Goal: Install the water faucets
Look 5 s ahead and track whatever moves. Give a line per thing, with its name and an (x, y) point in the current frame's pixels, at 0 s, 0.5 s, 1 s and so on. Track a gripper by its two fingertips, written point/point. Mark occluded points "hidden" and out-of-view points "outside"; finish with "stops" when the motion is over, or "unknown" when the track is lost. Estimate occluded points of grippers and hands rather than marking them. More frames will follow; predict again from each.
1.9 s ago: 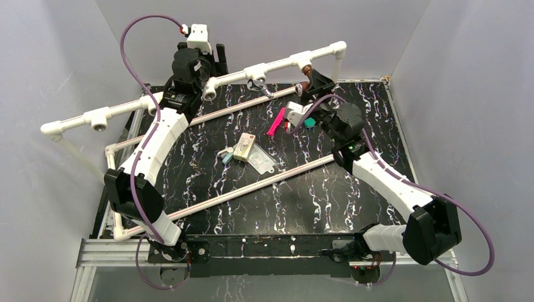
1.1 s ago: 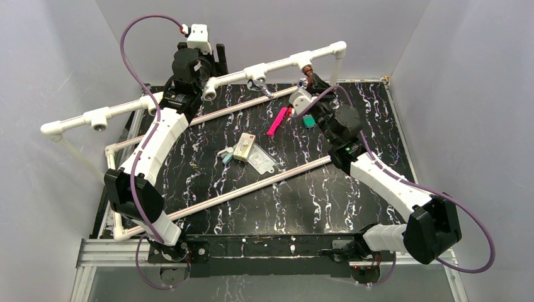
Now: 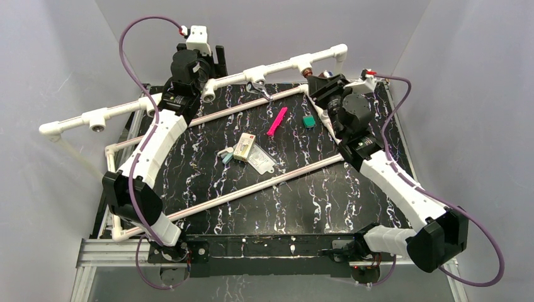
robot's right gripper: (310, 77)/(316, 81) (313, 78)/(313, 86) (315, 79)/(314, 87) (309, 82)/(312, 95) (312, 94)/(322, 104) (315, 96)/(339, 91) (317, 112)/(334, 89) (320, 100)/(328, 78) (318, 89)/(321, 71) (319, 82)/(321, 73) (314, 86)/(321, 78)

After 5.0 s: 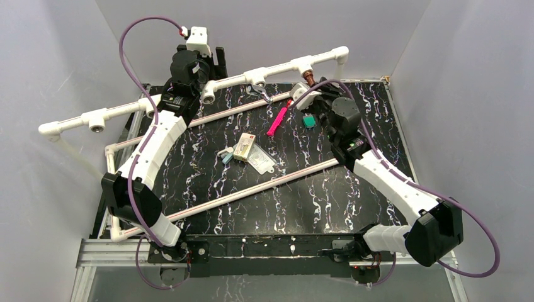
robot's right gripper: (313, 86)/(320, 78) (307, 88)/(317, 85) (302, 89)/(311, 90) (300, 87)/(302, 94) (301, 83)/(299, 92) (301, 82)/(299, 95) (305, 92)/(306, 108) (312, 106)/(323, 117) (319, 113)/(347, 107) (312, 111)/(334, 90) (305, 103)/(320, 81)

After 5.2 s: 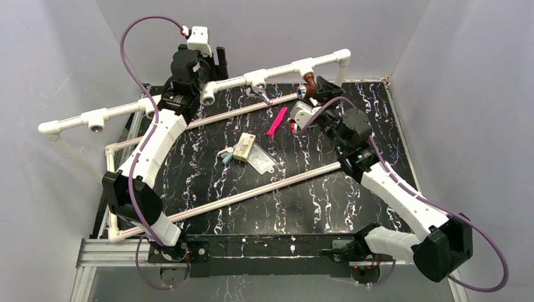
robot's right gripper: (304, 95)/(317, 77) (307, 87)/(312, 81) (308, 85)/(316, 81) (310, 84)/(315, 87) (310, 83)/(310, 89) (310, 83)/(310, 89) (303, 84)/(305, 98) (309, 98)/(319, 109) (316, 109)/(340, 107) (314, 108)/(338, 87) (305, 99)/(319, 80)

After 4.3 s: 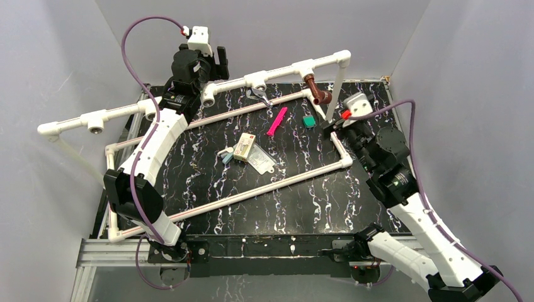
robot's right gripper: (318, 110)/(345, 95) (307, 105)/(324, 83) (309, 90)/(314, 84) (309, 87)/(315, 84) (310, 85)/(315, 86) (313, 84)/(315, 88) (314, 86)/(313, 90) (315, 85)/(314, 92) (316, 86)/(320, 101) (326, 95)/(344, 102) (320, 109)/(344, 89)

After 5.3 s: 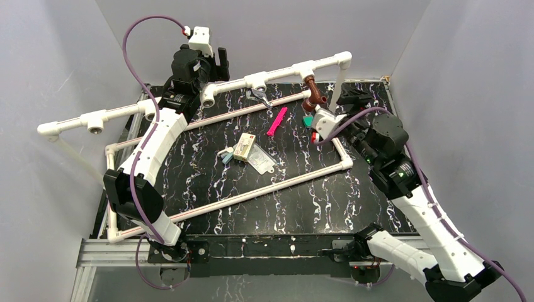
robot's right gripper: (327, 108)/(342, 84) (323, 106)/(320, 87) (314, 107)/(307, 89) (309, 101)/(307, 95) (307, 99)/(308, 92) (305, 92)/(315, 88) (313, 87)/(320, 90) (318, 89)/(319, 95) (309, 94)/(313, 108) (316, 103)/(330, 113) (322, 110)/(351, 102)

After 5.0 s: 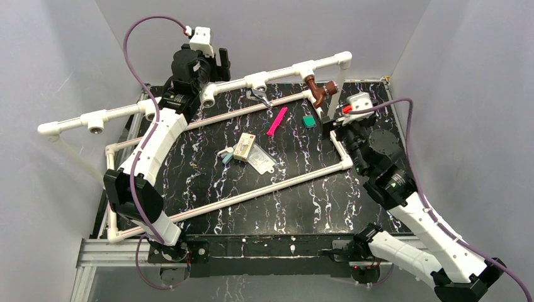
robot's right gripper: (322, 111)/(351, 101) (324, 110)/(335, 88) (319, 99)/(320, 79) (317, 89)/(318, 83) (316, 91)/(319, 85) (309, 91)/(317, 88) (309, 86)/(319, 86) (304, 87)/(319, 87) (296, 98)/(324, 83) (298, 104)/(323, 88) (314, 91)/(319, 88)

